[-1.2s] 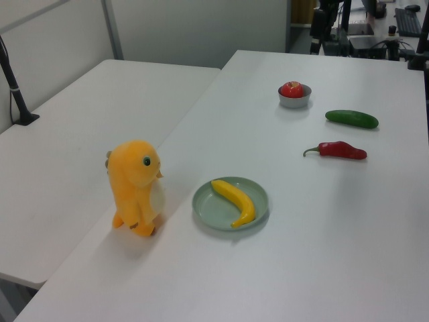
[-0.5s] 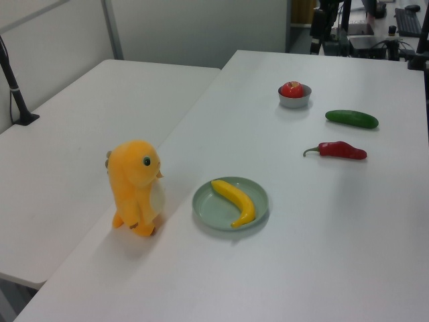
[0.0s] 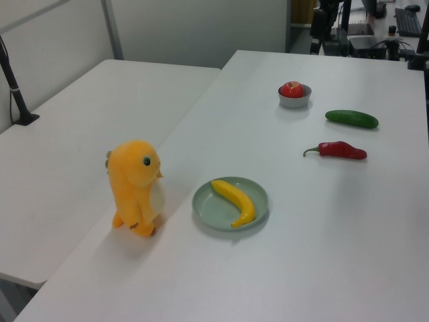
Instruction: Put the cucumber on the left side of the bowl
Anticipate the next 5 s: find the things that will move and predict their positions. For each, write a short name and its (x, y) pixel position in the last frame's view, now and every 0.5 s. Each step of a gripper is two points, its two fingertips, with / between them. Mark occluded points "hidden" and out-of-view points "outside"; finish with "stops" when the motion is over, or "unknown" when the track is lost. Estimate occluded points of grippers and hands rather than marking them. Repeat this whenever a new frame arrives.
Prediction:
green cucumber: (352, 119) (352, 119) (352, 119) (352, 119) (352, 119) (352, 119) (352, 118) (352, 114) (345, 101) (323, 76) (296, 82)
gripper: (323, 41)/(314, 51) (324, 50)/(320, 61) (336, 44)/(333, 56) (352, 34)/(347, 44) (352, 65)/(345, 76) (354, 90)/(348, 102) (357, 105)/(351, 118) (359, 114)/(356, 121) (354, 102)/(352, 109) (331, 72)/(327, 78) (303, 82)/(299, 87)

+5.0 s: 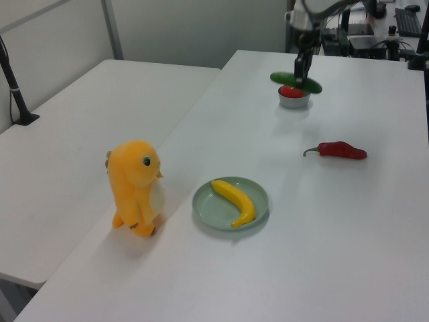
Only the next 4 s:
green cucumber: (296, 82) (287, 106) (284, 114) stops
gripper: (303, 83)/(299, 88) (293, 105)/(290, 111) (291, 113)/(287, 118) (292, 106)/(286, 117) (297, 79)/(287, 88) (322, 35)/(305, 40) (336, 26)/(315, 30) (331, 47)/(314, 57) (329, 48)/(320, 59)

